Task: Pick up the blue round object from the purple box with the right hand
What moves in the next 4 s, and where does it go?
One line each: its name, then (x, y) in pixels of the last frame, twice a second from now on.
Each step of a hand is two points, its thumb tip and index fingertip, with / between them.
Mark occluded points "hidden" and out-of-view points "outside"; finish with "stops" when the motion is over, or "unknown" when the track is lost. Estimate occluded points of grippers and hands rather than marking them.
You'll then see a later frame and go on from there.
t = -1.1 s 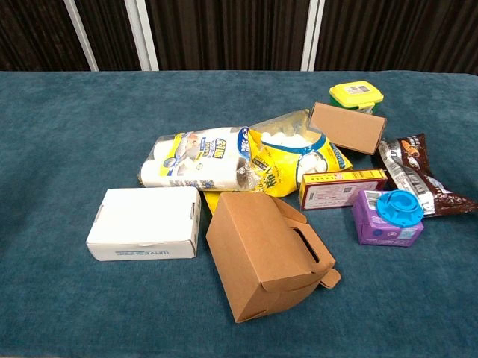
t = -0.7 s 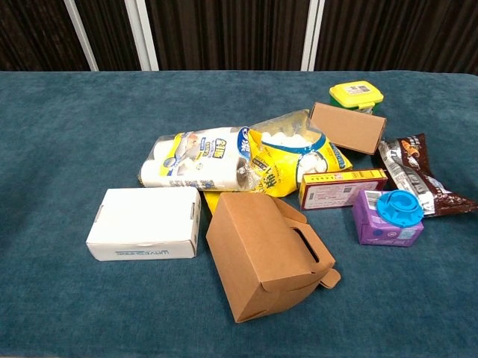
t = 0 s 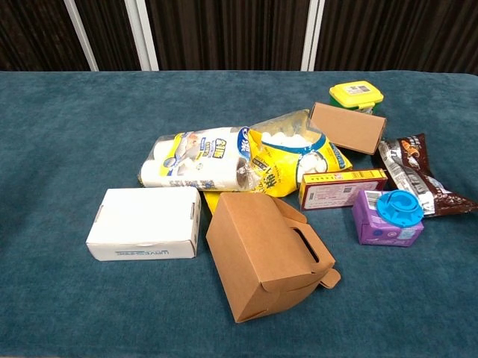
blue round plastic cap: (400, 208) (400, 208) (400, 208) (400, 208) (399, 207) (398, 205) (398, 203) (402, 173) (429, 81)
right robot hand: outside (477, 172)/(467, 92) (428, 201)/(378, 127) (410, 218)/(365, 152) (406, 219)/(369, 164) (403, 212)/(373, 172) (402, 211)/(374, 174) (407, 178)/(381, 144) (443, 81)/(415, 55)

